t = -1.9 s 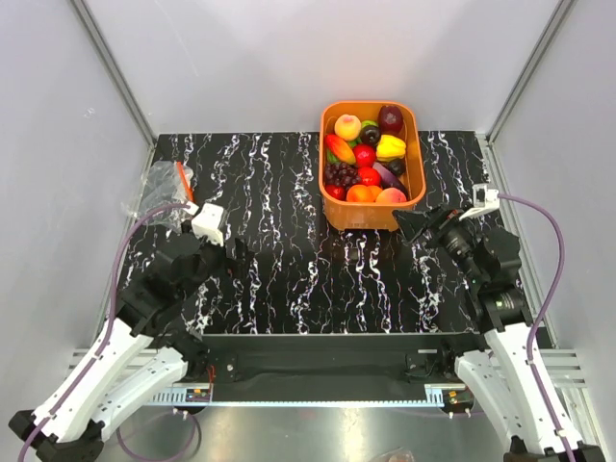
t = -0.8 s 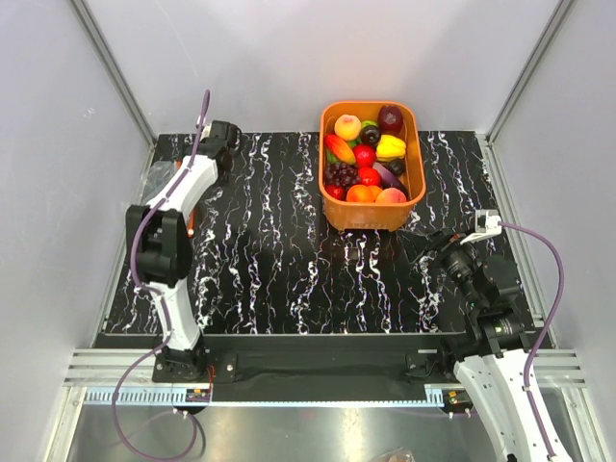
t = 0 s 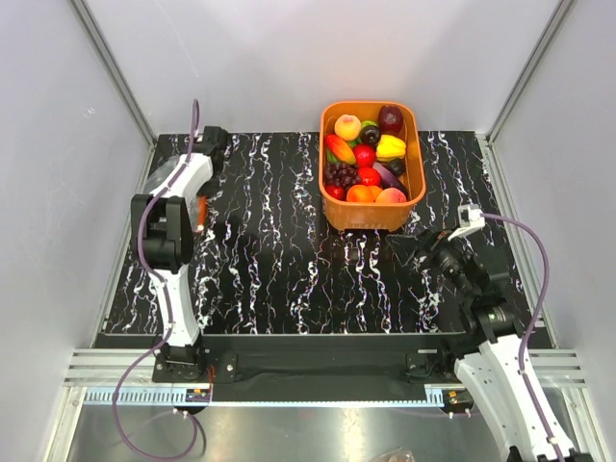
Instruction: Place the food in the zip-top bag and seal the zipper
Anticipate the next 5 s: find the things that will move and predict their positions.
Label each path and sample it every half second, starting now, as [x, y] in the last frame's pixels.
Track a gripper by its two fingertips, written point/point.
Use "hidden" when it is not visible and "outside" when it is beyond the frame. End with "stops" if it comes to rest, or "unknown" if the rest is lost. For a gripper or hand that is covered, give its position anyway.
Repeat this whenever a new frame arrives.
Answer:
clear zip-top bag with orange zipper: [176, 193] [266, 180] [280, 206] [289, 226] [287, 233] [280, 242] [267, 253] [269, 248] [265, 255] [268, 259] [270, 261]
robot's left gripper: [199, 195]/[199, 195] [239, 197]/[239, 197] [264, 233]/[264, 233] [265, 242]/[265, 242] [266, 251]/[266, 251] [269, 256]/[269, 256] [269, 257]/[269, 257] [264, 251]/[264, 251] [256, 255]/[256, 255] [258, 258]/[258, 258] [259, 262]/[259, 262]
robot's right gripper: [388, 236]/[411, 234] [371, 236]/[387, 232] [326, 243]/[339, 236] [307, 233]/[318, 227] [300, 224]/[312, 217] [289, 221]/[298, 217] [277, 231]/[277, 231] [305, 222]/[305, 222] [301, 233]/[319, 226] [297, 230]/[314, 216] [289, 235]/[300, 222]

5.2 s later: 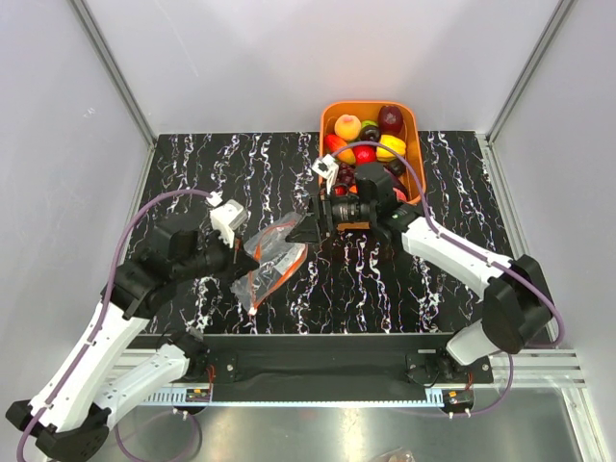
clear zip-top bag with orange zipper: [270, 261] [270, 266] [264, 265] [299, 253] [309, 243] [291, 234] [272, 225] [267, 216] [276, 212] [279, 212] [279, 217]
robot's left gripper: [259, 263]/[259, 263] [260, 265]/[260, 265] [260, 260]/[260, 260] [278, 260]/[278, 260] [286, 258]/[286, 258] [280, 246]/[280, 246] [262, 225]/[262, 225] [258, 209]/[258, 209] [270, 207]/[270, 207] [271, 209]/[271, 209] [270, 213]/[270, 213]
robot's right gripper: [286, 238]/[296, 226] [287, 240]/[287, 238] [289, 237]/[290, 236] [331, 222]/[342, 220] [346, 220]/[370, 218] [324, 224]/[352, 218] [291, 214]/[319, 205] [323, 170]/[351, 169] [331, 164]/[358, 166] [337, 178]/[359, 176] [349, 180]/[357, 179]

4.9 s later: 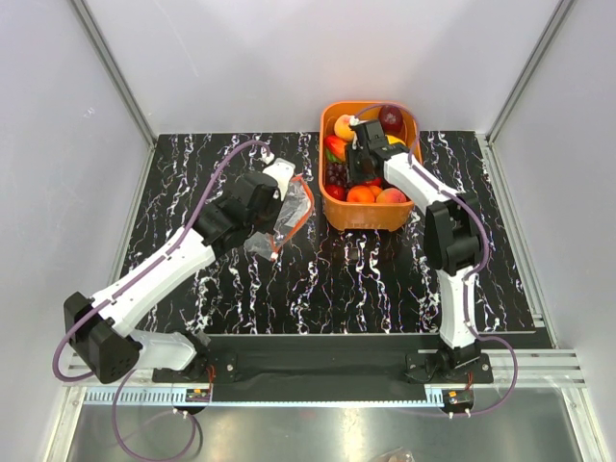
clear zip-top bag with orange zipper: [280, 218] [278, 215] [278, 216] [278, 216] [279, 216] [279, 216] [279, 216] [288, 218] [295, 221] [294, 254] [278, 259]
bunch of purple grapes: [342, 175] [345, 169] [358, 176] [356, 177] [354, 175] [348, 163] [352, 153] [322, 176] [314, 204] [318, 231] [314, 239]
robot's left gripper: [270, 213]/[270, 213] [270, 211]/[270, 211] [268, 212]/[268, 212] [269, 212]/[269, 212] [270, 213]/[270, 213] [271, 213]/[271, 213] [271, 213]/[271, 213] [280, 213]/[280, 213] [291, 213]/[291, 213] [304, 238]/[304, 238] [308, 238]/[308, 238]
robot's right gripper: [348, 180]/[356, 180] [351, 156]/[357, 156] [345, 156]/[362, 153] [344, 179]/[370, 168] [353, 182]/[373, 163] [356, 166]/[364, 162] [349, 154]/[354, 151] [312, 178]/[314, 172] [305, 207]/[306, 202] [310, 243]/[313, 238] [305, 251]/[309, 246]

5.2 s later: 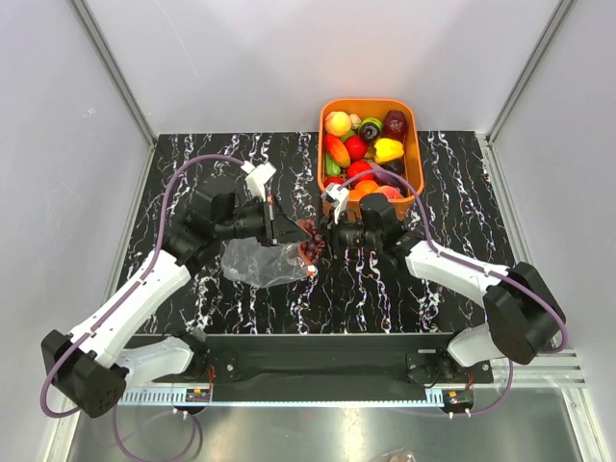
clear zip-top bag with orange zipper: [269, 258] [279, 284] [293, 297] [284, 289] [276, 278] [291, 273] [332, 276] [342, 275] [350, 268] [336, 279] [337, 288]
bunch of purple grapes: [312, 242] [308, 248] [307, 258] [301, 266] [298, 271] [314, 269] [344, 278] [344, 277] [345, 277] [328, 282] [331, 283]
robot's left gripper: [310, 236]/[310, 236] [328, 250]/[328, 250] [317, 247]/[317, 247] [309, 237]/[309, 237] [316, 235]/[316, 235] [341, 235]/[341, 235] [389, 240]/[389, 240] [386, 236]/[386, 236] [360, 228]/[360, 228] [346, 250]/[346, 250] [322, 267]/[322, 267]
robot's right gripper: [304, 249]/[308, 244] [292, 250]/[296, 245] [303, 259]/[308, 253] [308, 273]/[311, 266] [305, 274]/[308, 267] [318, 260]/[322, 253] [349, 272]/[354, 265] [341, 282]/[355, 261] [354, 262]/[367, 250] [346, 256]/[363, 249] [335, 265]/[355, 257]

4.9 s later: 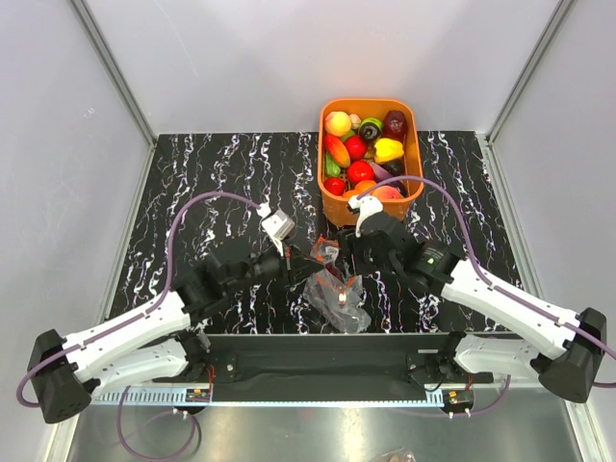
clear zip-top bag with orange zipper: [337, 288] [336, 291] [336, 290] [337, 290] [325, 286] [303, 280] [300, 279] [300, 279] [301, 280] [306, 277] [306, 277]
bunch of purple grapes: [330, 283] [332, 283] [331, 282] [330, 280] [320, 280] [301, 280] [298, 280] [298, 280] [299, 279] [305, 272] [305, 272]
robot's left gripper: [323, 265]/[323, 265] [321, 275]/[321, 275] [320, 274]/[320, 274] [317, 276]/[317, 276] [312, 270]/[312, 270] [299, 254]/[299, 254] stops
robot's right gripper: [337, 263]/[355, 255] [340, 266]/[358, 253] [331, 254]/[342, 243] [339, 243]/[342, 240] [340, 233]/[340, 233] [332, 236]/[350, 223] [323, 245]/[339, 231] [313, 240]/[327, 226] [323, 237]/[335, 227] [339, 225]/[347, 220] [325, 231]/[339, 222]

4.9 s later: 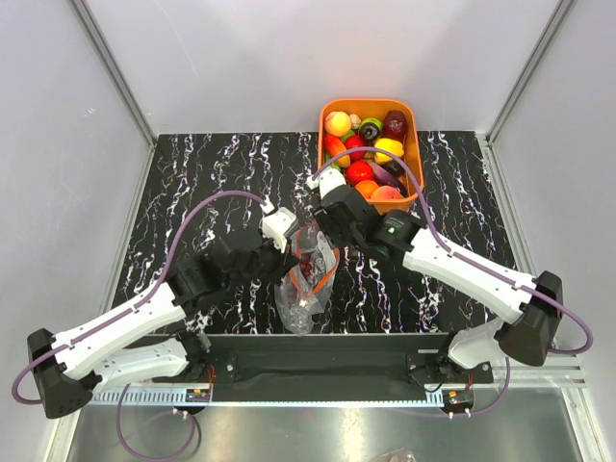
clear zip-top bag with orange zipper: [306, 277] [306, 277] [310, 280] [311, 281] [309, 278] [305, 268] [307, 246] [292, 233] [276, 230] [282, 233] [283, 234]
bunch of purple grapes: [305, 272] [305, 272] [308, 272] [310, 272] [308, 270] [305, 262] [308, 253] [294, 244] [272, 241] [282, 230] [285, 231]
robot's left gripper: [299, 259]/[299, 259] [299, 259]/[299, 259] [296, 259]/[296, 259] [297, 259]/[297, 259] [295, 259]/[295, 259] [292, 242]/[292, 242] [285, 238]/[285, 238] [268, 217]/[268, 217] [263, 207]/[263, 207] [266, 214]/[266, 214] [270, 215]/[270, 215]
robot's right gripper: [328, 230]/[342, 221] [320, 237]/[334, 228] [343, 245]/[351, 240] [349, 241]/[349, 241] [351, 247]/[351, 247] [323, 234]/[323, 234] [321, 189]/[321, 189] [308, 183]/[308, 183] [310, 175]/[323, 176] [334, 160]/[351, 158] [336, 152]/[359, 149]

